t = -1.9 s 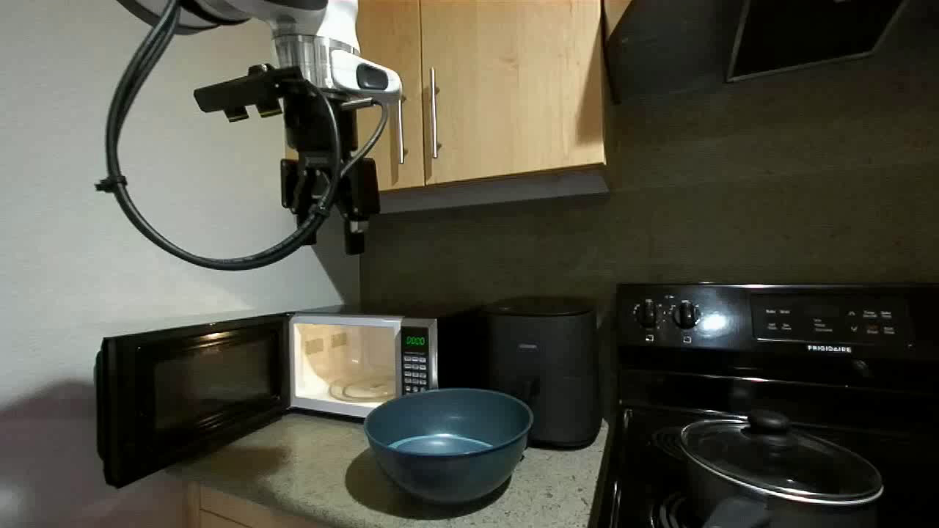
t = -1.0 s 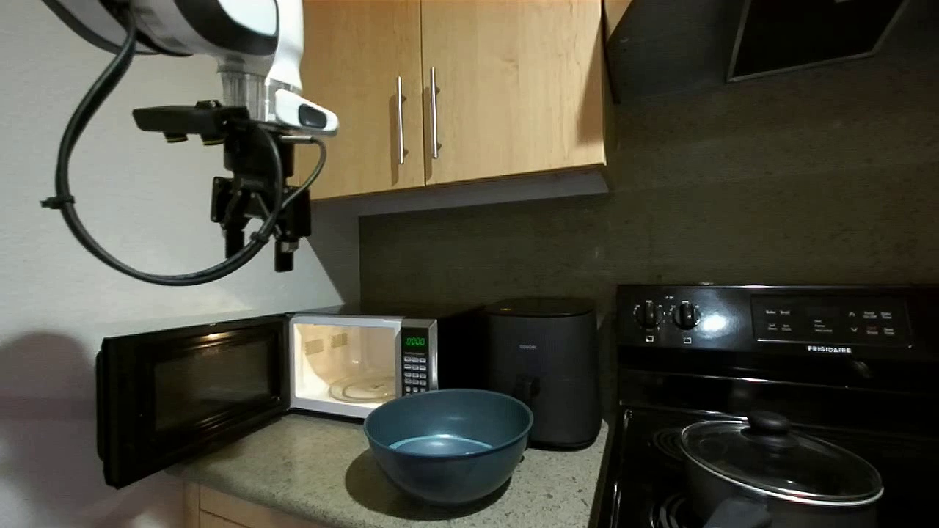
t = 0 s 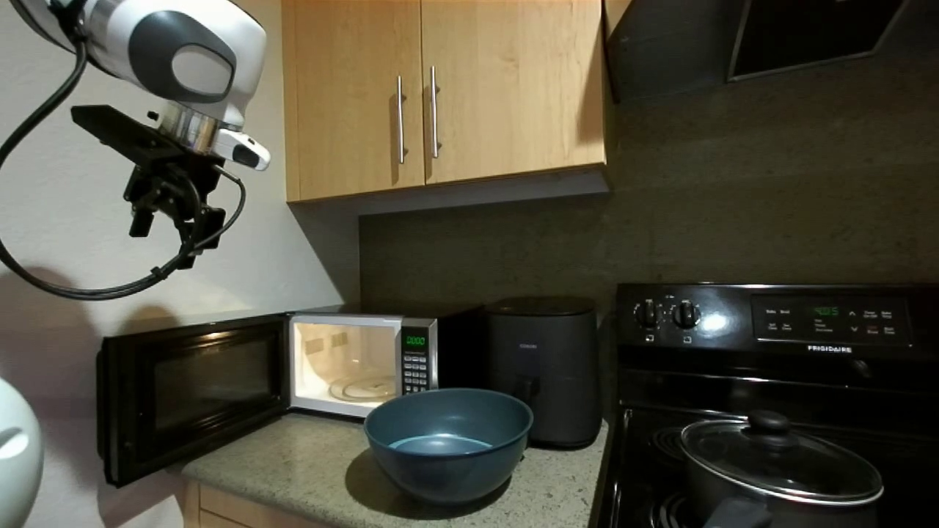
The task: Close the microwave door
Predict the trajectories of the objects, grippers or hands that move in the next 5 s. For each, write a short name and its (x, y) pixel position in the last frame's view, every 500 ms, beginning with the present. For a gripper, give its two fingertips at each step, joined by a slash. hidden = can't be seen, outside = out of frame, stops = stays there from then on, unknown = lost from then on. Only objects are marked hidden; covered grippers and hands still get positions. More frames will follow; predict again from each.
gripper: (181, 269)/(141, 240) (149, 294)/(109, 265) (157, 334)/(119, 308) (164, 337)/(127, 310) (143, 337)/(112, 306) (134, 346)/(105, 314) (131, 356)/(103, 323) (160, 351)/(132, 321) (176, 361)/(150, 333) (206, 353)/(184, 329) (260, 341)/(247, 323)

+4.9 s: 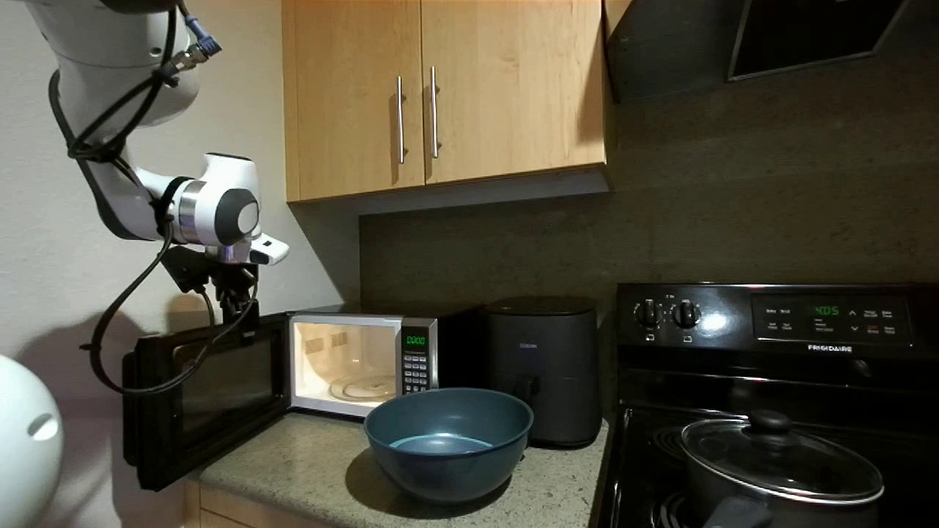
microwave door: (211, 390) (213, 390) (212, 390) (212, 390) (220, 390) (273, 386) (321, 378) (330, 374) stops
gripper: (247, 345)/(231, 325) (268, 333)/(258, 314) (241, 301)/(222, 282) (171, 321)/(147, 299) (162, 341)/(137, 319) (256, 344)/(242, 324) (296, 360)/(290, 340) (317, 352)/(313, 328) (335, 349)/(332, 324) (356, 335)/(352, 309) (365, 321)/(361, 295)

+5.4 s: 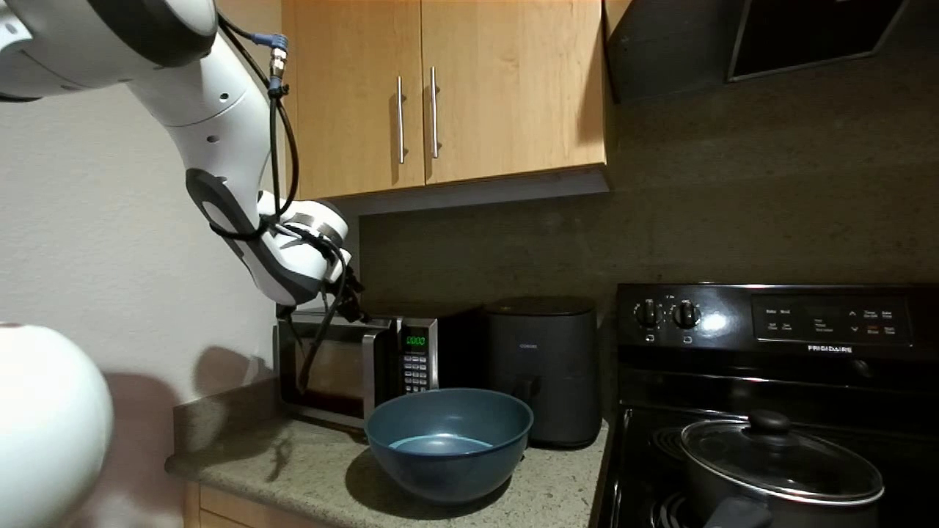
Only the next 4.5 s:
gripper: (367, 319)/(362, 292) (362, 326)/(358, 298) (355, 321)/(350, 293) (339, 346)/(339, 318) (302, 406)/(312, 375) (297, 389)/(300, 370) (333, 393)/(328, 377) (368, 385)/(362, 364) stops

